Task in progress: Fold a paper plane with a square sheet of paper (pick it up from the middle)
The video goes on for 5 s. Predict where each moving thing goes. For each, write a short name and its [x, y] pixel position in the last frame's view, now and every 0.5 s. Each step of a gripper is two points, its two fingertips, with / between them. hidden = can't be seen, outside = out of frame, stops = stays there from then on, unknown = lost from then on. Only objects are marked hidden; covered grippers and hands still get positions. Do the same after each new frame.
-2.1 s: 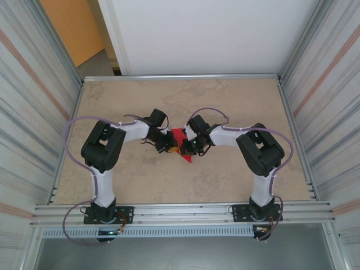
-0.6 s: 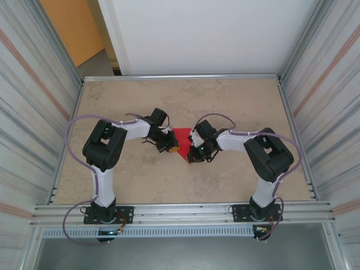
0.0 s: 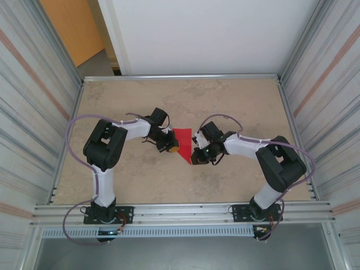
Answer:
robot's left gripper: [178, 149]/[178, 149] [178, 149]/[179, 148] [182, 147]/[183, 147] [181, 150]/[182, 150] [171, 141]/[171, 141] [165, 135]/[168, 133] [170, 144]/[174, 140] [173, 143]/[176, 140] [176, 141]/[177, 140] stops
robot's right gripper: [192, 162]/[192, 162] [188, 158]/[188, 158] [188, 158]/[188, 158] [188, 159]/[189, 158] [189, 158]/[189, 158] [183, 149]/[187, 149] [186, 146]/[191, 147] [187, 147]/[191, 148] [187, 146]/[192, 147] [184, 144]/[192, 142] [181, 151]/[187, 148]

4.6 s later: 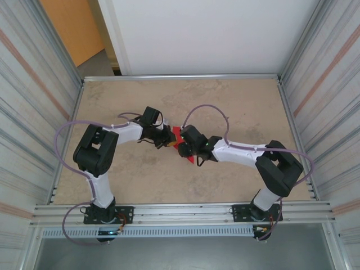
robot's left gripper: [177, 142]/[177, 142] [176, 142]/[176, 142] [176, 142]/[176, 142] [174, 143]/[175, 142] [161, 137]/[164, 133] [170, 142]/[175, 137] [175, 145]/[181, 141] stops

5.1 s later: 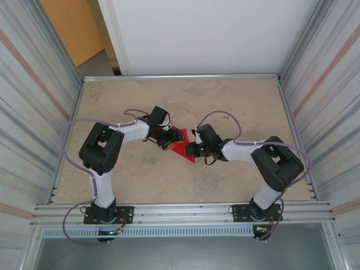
robot's left gripper: [175, 146]/[183, 142] [175, 146]/[183, 142] [175, 146]/[182, 142] [170, 148]/[177, 144] [177, 139]/[179, 137] [184, 140]/[185, 140] [184, 143]/[184, 142] stops
robot's right gripper: [186, 150]/[192, 149] [186, 149]/[189, 148] [186, 149]/[186, 149] [185, 149]/[185, 149] [185, 150]/[185, 150] [185, 152]/[185, 152] [185, 152]/[185, 152] [185, 151]/[188, 151] [189, 156]/[191, 157] stops

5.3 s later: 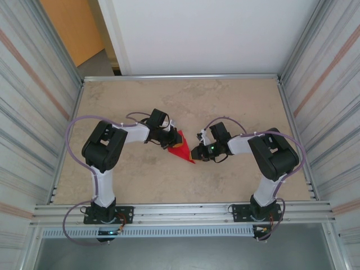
robot's right gripper: [190, 157]/[192, 157] [191, 155]/[193, 155] [190, 158]/[191, 158] [190, 159]/[191, 159] [190, 159]/[191, 159] [190, 159]/[191, 159] [190, 157]/[193, 158] [186, 147]/[192, 148] [185, 150]/[190, 150] stops

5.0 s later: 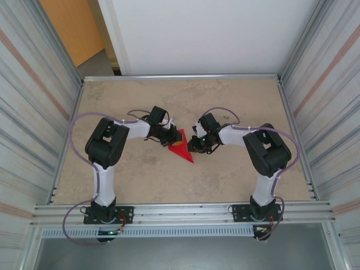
robot's right gripper: [187, 150]/[190, 151] [187, 149]/[191, 150] [182, 149]/[184, 149] [182, 152]/[183, 152] [183, 152]/[184, 152] [188, 158]/[189, 158] [193, 162]/[194, 162] [192, 156]/[193, 156] [189, 157]/[189, 157] stops

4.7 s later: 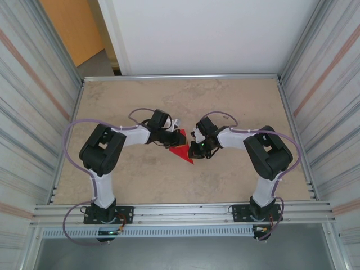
red paper sheet: [181, 145] [181, 145] [180, 143] [178, 142] [179, 141] [179, 141] [179, 141] [180, 136] [178, 129] [177, 122] [177, 119]
robot's left gripper: [186, 144]/[187, 143] [184, 144]/[184, 144] [176, 133]/[177, 133] [167, 124]/[168, 124] [156, 121]/[161, 119] [148, 142]/[158, 134] [151, 141]/[161, 133] [159, 141]/[168, 134] [174, 130]/[181, 128] [178, 124]/[182, 124] [180, 122]/[181, 122]
robot's right gripper: [189, 157]/[190, 157] [189, 157]/[190, 157] [189, 156]/[190, 156] [188, 154]/[189, 155] [184, 140]/[190, 142] [189, 134]/[196, 136] [183, 133]/[187, 133] [185, 134]/[185, 134] [183, 118]/[183, 118] [181, 113]/[181, 113] [183, 112]/[184, 113]

